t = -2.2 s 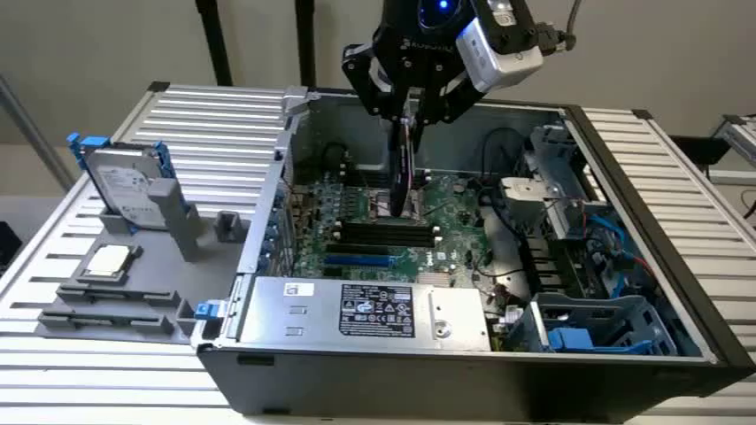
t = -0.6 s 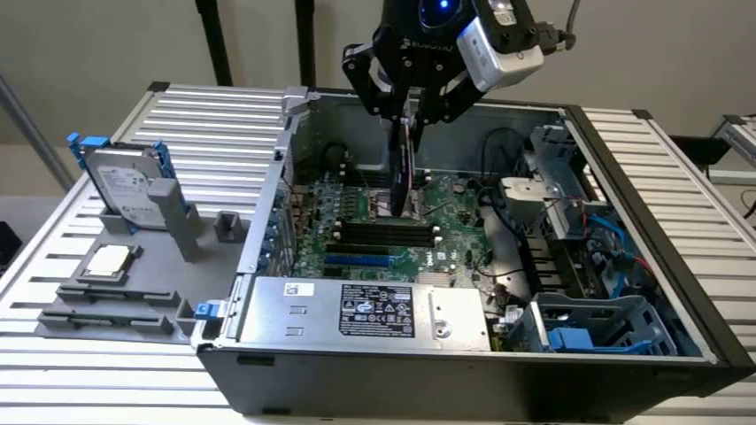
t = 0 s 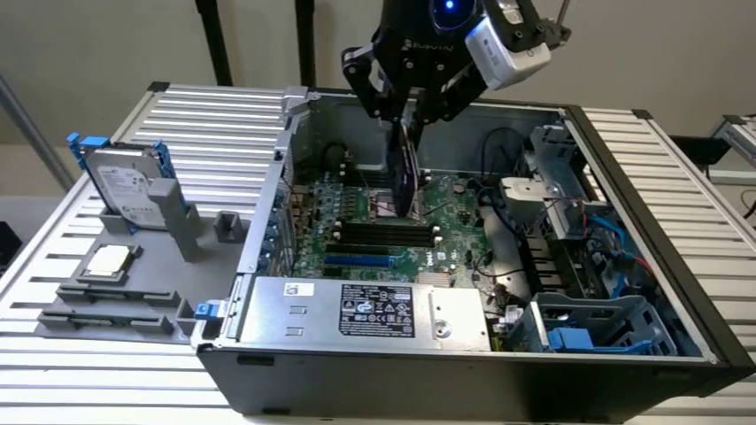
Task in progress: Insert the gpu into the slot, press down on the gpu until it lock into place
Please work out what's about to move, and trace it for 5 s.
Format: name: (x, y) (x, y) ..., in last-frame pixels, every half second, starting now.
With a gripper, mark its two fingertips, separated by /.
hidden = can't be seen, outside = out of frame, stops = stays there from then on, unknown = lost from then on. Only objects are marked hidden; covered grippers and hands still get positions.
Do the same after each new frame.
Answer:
gripper: (407, 144)/(392, 144) (406, 144)/(391, 145) (405, 145)/(390, 146) (404, 145)/(390, 147) (403, 146)/(390, 149) (403, 147)/(390, 150) (402, 147)/(390, 152) (403, 148)/(392, 153) (403, 148)/(393, 155) stops

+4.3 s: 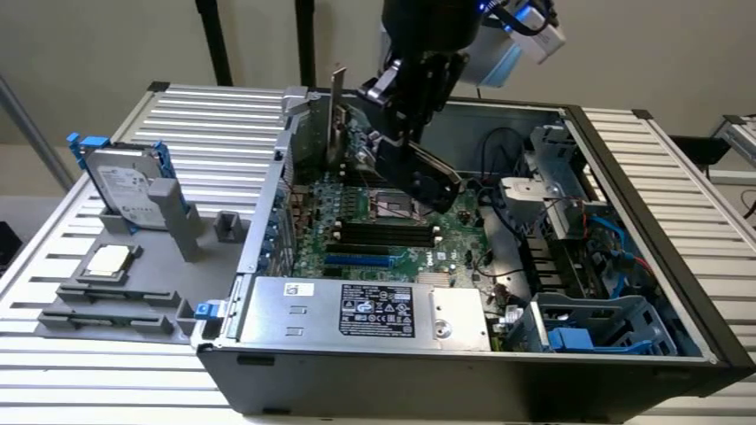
graphics card with black cooler: (391, 158) (391, 159) (391, 160) (391, 162) (390, 164) (388, 167) (385, 171) (382, 175) (379, 181) (375, 188) (372, 195)
gripper: (404, 149)/(394, 156) (405, 150)/(397, 158) (405, 151)/(398, 160) (404, 153)/(399, 162) (403, 156)/(399, 165) (401, 159)/(399, 168) (400, 162)/(398, 172) (397, 166)/(396, 176) (392, 172)/(391, 182) (387, 178)/(386, 188) (382, 185)/(381, 195)

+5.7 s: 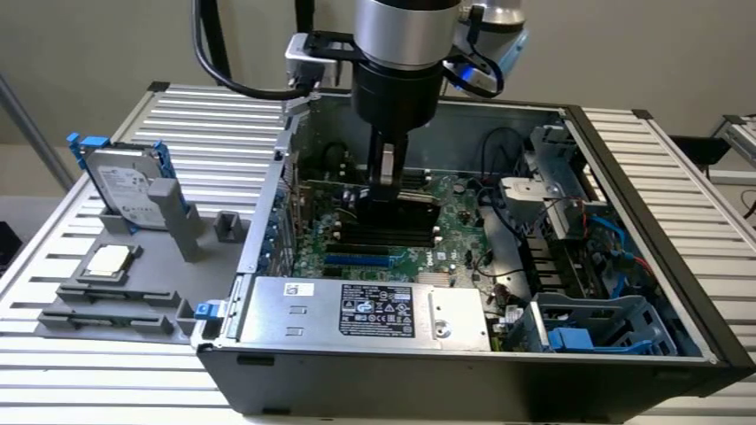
graphics card with black cooler: (367, 204) (366, 209) (364, 214) (362, 219) (359, 223) (356, 227) (355, 231) stops
gripper: (379, 193)/(378, 204) (377, 197)/(376, 208) (372, 202)/(371, 213) (371, 207)/(371, 218) (371, 212)/(370, 222) (368, 217)/(367, 227) stops

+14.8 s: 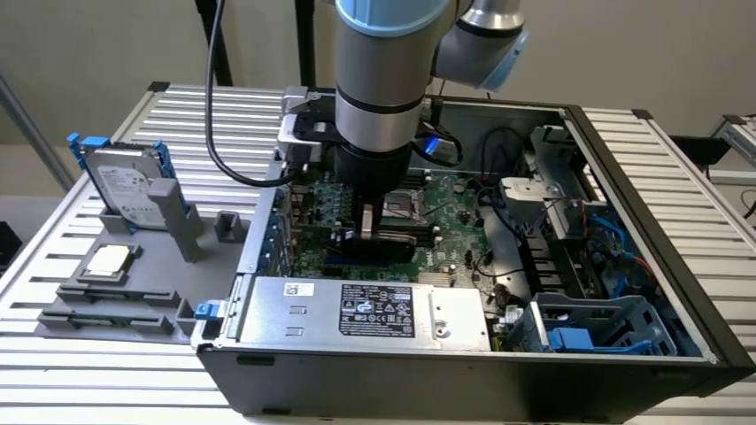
gripper: (362, 232)/(362, 243) (361, 233)/(361, 243) (361, 233)/(361, 243) (361, 234)/(360, 244) (361, 236)/(360, 246) (361, 237)/(360, 248) (360, 239)/(360, 249) (361, 234)/(360, 248) (361, 223)/(361, 237) (360, 214)/(359, 229) (356, 218)/(356, 219)

